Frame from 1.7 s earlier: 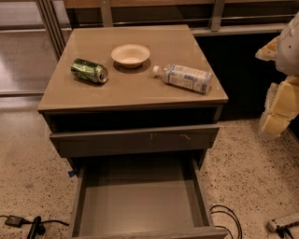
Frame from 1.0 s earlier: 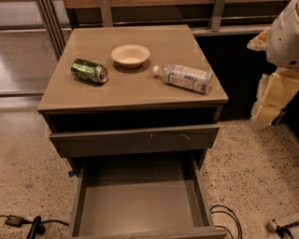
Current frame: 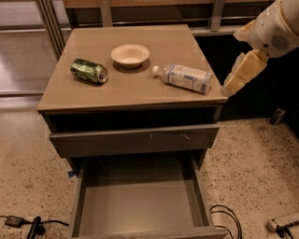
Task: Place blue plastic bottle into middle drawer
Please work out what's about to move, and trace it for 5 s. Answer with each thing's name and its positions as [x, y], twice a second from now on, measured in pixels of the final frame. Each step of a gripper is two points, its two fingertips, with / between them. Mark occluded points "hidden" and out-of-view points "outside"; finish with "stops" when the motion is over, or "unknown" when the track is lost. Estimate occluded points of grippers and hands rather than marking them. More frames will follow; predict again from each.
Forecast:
clear plastic bottle with blue label: [183, 78] [183, 78] [183, 78] [183, 78] [183, 78] [182, 78] [181, 77] [178, 80] [177, 80] [180, 79] [190, 75]
robot gripper with yellow fingers: [225, 93]/[235, 35] [216, 93]/[225, 36] [207, 93]/[215, 40] [197, 94]/[206, 45] [186, 94]/[196, 50] [185, 96]/[193, 58] [183, 98]/[190, 67] [181, 95]/[188, 73] [181, 93]/[188, 74] [185, 91]/[191, 73] [196, 90]/[202, 68]

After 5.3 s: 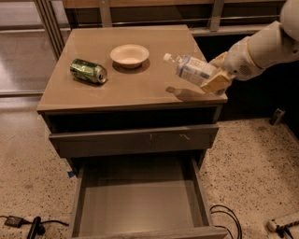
clear plastic bottle with blue label: [197, 73] [195, 92] [194, 111] [189, 120] [173, 150] [156, 183] [143, 197] [137, 185] stops
robot gripper with yellow fingers: [203, 89]/[209, 64] [203, 110]/[207, 82] [203, 131]/[206, 99] [198, 140]/[200, 109] [183, 169]/[184, 139] [168, 202]/[167, 171] [156, 215]/[155, 185] [149, 202]/[147, 174] [148, 200]/[146, 173] stops

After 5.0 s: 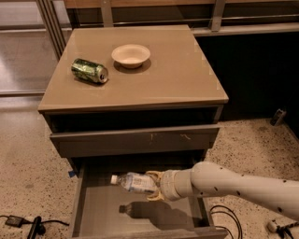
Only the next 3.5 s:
clear plastic bottle with blue label: [136, 183] [138, 186] [138, 190] [139, 194] [140, 196] [140, 196] [140, 199] [143, 202]
robot gripper with yellow fingers: [147, 198]/[146, 173] [146, 200]/[146, 177] [146, 202]/[146, 180] [148, 206]/[148, 184] [149, 207]/[149, 185] [149, 209]/[149, 186] [149, 213]/[149, 188] [154, 223]/[150, 179]

